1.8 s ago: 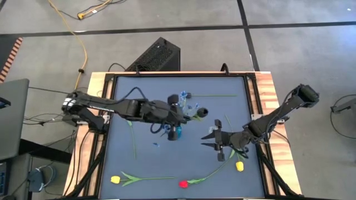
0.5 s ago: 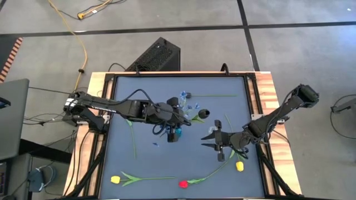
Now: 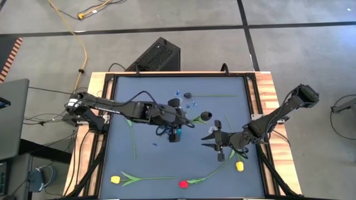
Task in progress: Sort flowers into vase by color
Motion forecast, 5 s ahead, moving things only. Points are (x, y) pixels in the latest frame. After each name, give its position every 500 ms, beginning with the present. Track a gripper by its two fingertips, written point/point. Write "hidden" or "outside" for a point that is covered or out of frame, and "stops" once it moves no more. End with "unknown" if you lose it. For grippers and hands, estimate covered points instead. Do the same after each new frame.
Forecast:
black tulip with leaves: (197, 119) (198, 122) (197, 121) (194, 122) (193, 124) stops
black tulip with bare stem: (207, 96) (207, 96) (207, 96) (207, 96) (207, 96) (207, 96) (207, 96) (207, 96) (207, 96) (206, 86) (206, 82)
robot's left gripper: (188, 122)/(188, 122) (189, 125)/(189, 125) (188, 125)/(188, 125) (186, 124)/(186, 125) (183, 119)/(183, 124) (175, 113)/(175, 119) (160, 108)/(160, 113) (157, 133)/(155, 139) (155, 139)/(152, 144) stops
robot's right gripper: (202, 145)/(202, 140) (203, 146)/(202, 142) (203, 147)/(203, 143) (203, 147)/(203, 143) (203, 147)/(203, 143) (202, 140)/(202, 135) (210, 99)/(211, 95) (212, 96)/(213, 93) (207, 97)/(208, 94) (211, 97)/(211, 97) (207, 82)/(207, 82)

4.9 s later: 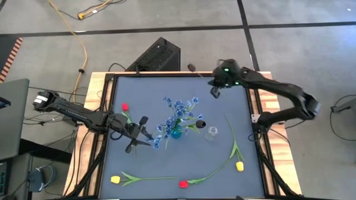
black tulip with bare stem: (205, 78) (213, 95) (207, 125) (190, 149) (178, 145) (175, 141) (173, 139) (163, 129) (142, 104) (153, 105) (164, 105)
robot's left gripper: (154, 140)/(151, 145) (148, 150)/(144, 155) (137, 146)/(134, 151) (167, 138)/(166, 145) (180, 140)/(179, 146) (181, 137)/(180, 144) (181, 140)/(181, 140) (170, 132)/(170, 132) (149, 97)/(149, 97) (159, 101)/(159, 101) (169, 110)/(169, 110)
robot's right gripper: (208, 84)/(208, 84) (212, 96)/(212, 96) (211, 137)/(210, 137) (192, 152)/(192, 151) (181, 143)/(181, 143) (180, 140)/(180, 139) (180, 140)/(180, 139) (188, 149)/(187, 138) (197, 154)/(195, 144) (199, 156)/(197, 147) (203, 153)/(201, 143)

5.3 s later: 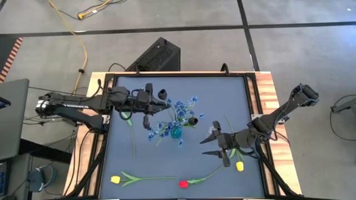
black tulip with bare stem: (166, 103) (166, 105) (167, 106) (167, 106) (167, 109) (171, 112) (173, 113) (166, 114) (163, 114) stops
robot's left gripper: (169, 106)/(169, 106) (170, 108)/(170, 108) (170, 108)/(170, 108) (170, 109)/(170, 109) (168, 112)/(168, 112) (173, 117)/(173, 117) (174, 122)/(174, 122) (171, 119)/(170, 120) (158, 114)/(158, 119) (149, 114)/(150, 118) (151, 115)/(151, 119)
robot's right gripper: (203, 153)/(201, 143) (203, 153)/(201, 143) (203, 152)/(201, 142) (203, 152)/(201, 142) (203, 152)/(201, 142) (201, 148)/(199, 139) (201, 147)/(199, 137) (201, 146)/(200, 137) (201, 146)/(200, 136) (213, 158)/(211, 149) (213, 173)/(210, 165)

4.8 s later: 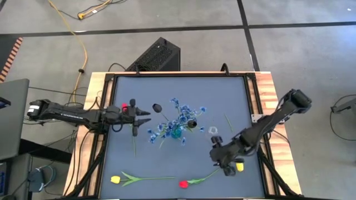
red tulip: (202, 177) (202, 177) (204, 180) (205, 180) (205, 179) (204, 179) (209, 155) (213, 132) (213, 127) (211, 126) (209, 127)
robot's right gripper: (214, 166)/(211, 158) (211, 181)/(208, 174) (211, 182)/(209, 177) (208, 177)/(205, 172) (213, 176)/(210, 171) (210, 175)/(209, 174) (204, 162)/(204, 162) (213, 130)/(213, 130) (217, 119)/(217, 118) (211, 123)/(211, 122) (211, 125)/(211, 123)

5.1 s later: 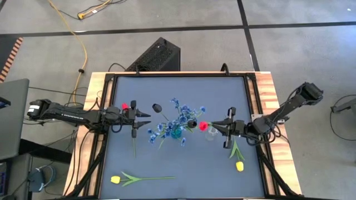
yellow tulip: (235, 147) (235, 147) (235, 147) (235, 147) (235, 147) (235, 147) (235, 147) (235, 147) (234, 152) (226, 149) (216, 139)
robot's right gripper: (211, 125)/(211, 123) (211, 122)/(212, 118) (218, 127)/(218, 120) (211, 153)/(211, 146) (232, 142)/(236, 138) (233, 142)/(233, 137) (240, 142)/(235, 141) (238, 141)/(235, 140) (236, 146)/(235, 146) (235, 157)/(235, 157) (217, 146)/(217, 146)

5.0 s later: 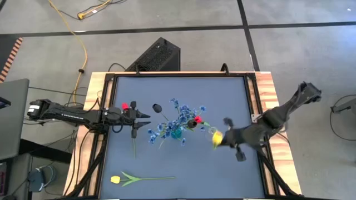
yellow tulip: (216, 139) (230, 114) (228, 114) (223, 117) (216, 122) (210, 124) stops
red tulip: (130, 126) (130, 126) (130, 126) (130, 126) (130, 126) (130, 126) (130, 126) (130, 126) (130, 127) (133, 125) (142, 119)
robot's left gripper: (150, 117)/(151, 122) (150, 117)/(151, 122) (150, 117)/(151, 122) (150, 117)/(151, 122) (150, 117)/(151, 122) (150, 117)/(151, 122) (150, 118)/(150, 122) (140, 115)/(142, 119) (131, 130)/(134, 132) (132, 130)/(135, 132) (141, 127)/(141, 127)
robot's right gripper: (217, 146)/(217, 146) (222, 123)/(222, 123) (220, 123)/(220, 123) (219, 124)/(219, 124) (212, 130)/(212, 129) (214, 130)/(215, 127) (216, 141)/(217, 133) (217, 152)/(217, 145) (217, 159)/(215, 152) (225, 158)/(223, 152) (226, 162)/(225, 155)

